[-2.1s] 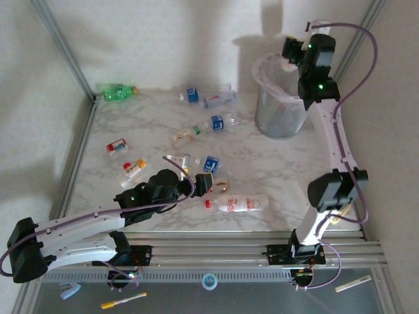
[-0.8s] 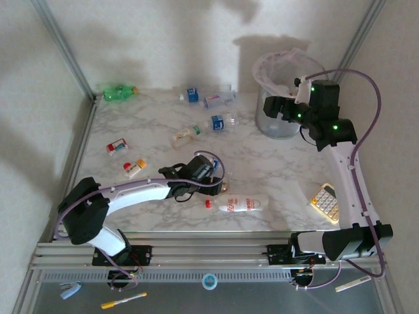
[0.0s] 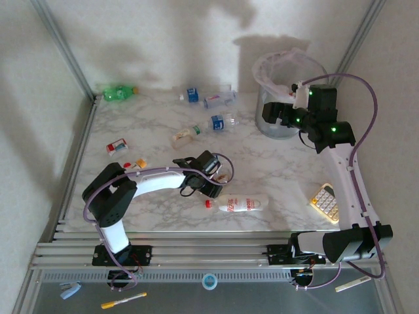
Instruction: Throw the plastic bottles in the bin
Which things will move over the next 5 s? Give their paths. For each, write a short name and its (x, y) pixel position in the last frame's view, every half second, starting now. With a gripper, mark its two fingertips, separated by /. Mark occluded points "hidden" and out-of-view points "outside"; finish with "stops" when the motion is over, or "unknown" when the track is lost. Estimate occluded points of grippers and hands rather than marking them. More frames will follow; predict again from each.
clear bottle with red and gold label: (219, 181) (214, 171) (209, 161) (209, 159) (209, 157) (209, 156) (211, 156) (259, 105) (295, 75) (300, 61) (290, 96)
robot's left gripper: (204, 182)/(216, 190) (203, 186)/(212, 191) (200, 168)/(209, 173) (201, 163)/(210, 168) (201, 163)/(210, 168) (201, 163)/(210, 168) (196, 158)/(215, 169) (189, 162)/(208, 171) (188, 163)/(207, 172) (191, 165)/(210, 173) (200, 173)/(218, 182)
robot's right gripper: (266, 109)/(289, 112) (264, 113)/(287, 115) (247, 120)/(263, 124) (219, 138)/(229, 138) (207, 154)/(216, 152) (207, 157)/(214, 156) (209, 157)/(217, 155) (249, 110)/(265, 105) (290, 77)/(311, 75) (298, 48)/(316, 50) (285, 69)/(307, 73)

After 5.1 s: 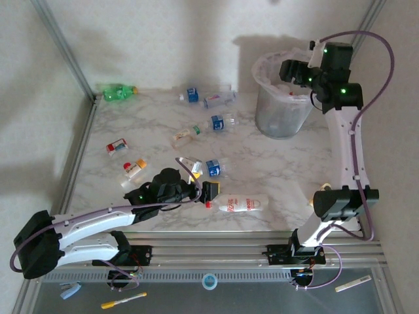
white bottle with red lettering: (237, 203) (237, 203) (237, 203) (237, 201) (236, 197) (236, 192) (234, 179) (231, 160) (232, 153) stops
robot's left gripper: (200, 174)/(218, 183) (212, 176)/(229, 188) (222, 197)/(233, 215) (222, 195)/(232, 214) (224, 193)/(231, 206) (225, 192)/(229, 200) (221, 187)/(226, 193) (216, 170)/(222, 175) (216, 168)/(221, 172) (218, 169)/(224, 174) (217, 168)/(225, 175)
robot's right gripper: (286, 68)/(308, 72) (277, 88)/(299, 93) (272, 103)/(294, 107) (271, 111)/(293, 114) (270, 115)/(291, 118) (267, 115)/(288, 118) (267, 114)/(287, 119) (254, 126)/(267, 135) (232, 142)/(246, 149) (229, 144)/(240, 149) (231, 145)/(239, 149)

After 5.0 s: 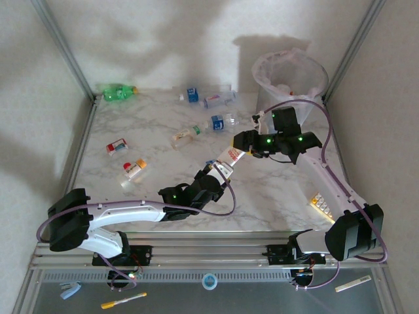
white bottle with red lettering: (234, 154) (243, 143) (274, 104) (311, 63) (307, 57) (290, 100) (287, 111) stops
robot's left gripper: (216, 167)/(225, 175) (206, 164)/(228, 179) (189, 166)/(213, 177) (187, 168)/(211, 178) (186, 167)/(210, 177) (189, 167)/(212, 177) (191, 162)/(213, 172) (201, 158)/(220, 171) (204, 158)/(220, 171) (208, 165)/(220, 177) (211, 168)/(218, 175)
robot's right gripper: (231, 145)/(239, 149) (237, 139)/(246, 141) (268, 99)/(282, 98) (309, 62)/(327, 62) (312, 38)/(328, 40) (294, 59)/(317, 64) (291, 66)/(317, 72) (284, 89)/(309, 94) (276, 108)/(299, 113) (272, 117)/(294, 122) (268, 126)/(289, 131)

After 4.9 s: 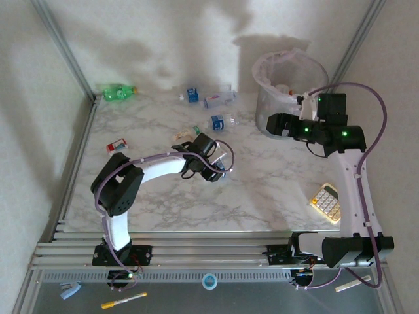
clear bottle with blue label: (219, 166) (222, 159) (228, 149) (229, 147) (232, 149) (235, 151) (238, 152) (239, 153) (245, 148) (260, 131) (279, 108)
robot's left gripper: (211, 167)/(218, 174) (211, 161)/(219, 168) (214, 151)/(223, 159) (215, 148)/(224, 156) (217, 150)/(226, 158) (223, 154)/(232, 163) (224, 153)/(233, 162) (222, 149)/(238, 166) (218, 147)/(237, 165) (200, 148)/(222, 164) (187, 151)/(210, 163)
robot's right gripper: (269, 124)/(290, 129) (265, 130)/(285, 135) (259, 131)/(275, 138) (252, 137)/(266, 143) (243, 142)/(257, 148) (237, 144)/(248, 150) (237, 145)/(244, 149) (236, 146)/(244, 150) (241, 144)/(251, 147) (255, 130)/(268, 132) (265, 118)/(280, 118)

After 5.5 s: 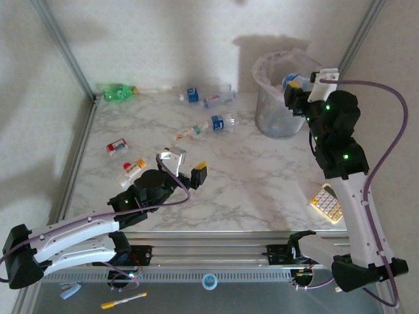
clear bottle with blue label: (299, 83) (303, 76) (307, 69) (305, 49) (300, 89) (299, 97) stops
robot's left gripper: (180, 151)/(204, 161) (160, 151)/(185, 158) (156, 152)/(181, 158) (154, 155)/(179, 159) (155, 157)/(180, 158) (151, 153)/(177, 153) (160, 147)/(185, 147) (172, 141)/(195, 143) (182, 130)/(204, 138) (187, 125)/(205, 134) (175, 132)/(192, 139)
robot's right gripper: (292, 83)/(312, 82) (303, 70)/(324, 70) (302, 70)/(323, 70) (302, 34)/(322, 36) (289, 65)/(310, 69) (286, 65)/(311, 69) (285, 77)/(310, 81) (289, 99)/(316, 103) (288, 111)/(314, 116) (284, 120)/(309, 125) (281, 121)/(305, 126)

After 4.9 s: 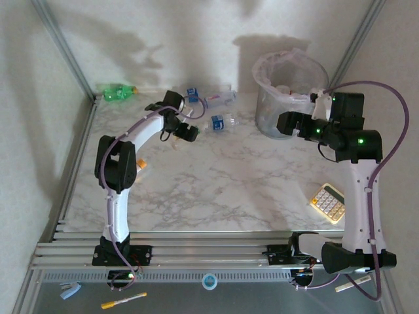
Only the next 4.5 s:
clear bottle with green neck band: (186, 135) (190, 131) (193, 127) (204, 128) (226, 135) (237, 139) (241, 135) (273, 102) (299, 72) (302, 64)
robot's left gripper: (176, 129)/(193, 136) (175, 140)/(188, 145) (179, 139)/(187, 143) (200, 135)/(209, 142) (224, 142)/(232, 152) (229, 143)/(236, 153) (227, 139)/(240, 157) (203, 137)/(224, 156) (177, 147)/(201, 159) (174, 148)/(197, 159)
robot's right gripper: (281, 121)/(305, 126) (280, 121)/(303, 126) (278, 121)/(301, 126) (265, 120)/(283, 125) (251, 127)/(265, 132) (247, 131)/(256, 134) (249, 130)/(254, 132) (277, 99)/(286, 99) (312, 67)/(325, 68) (306, 66)/(319, 67)

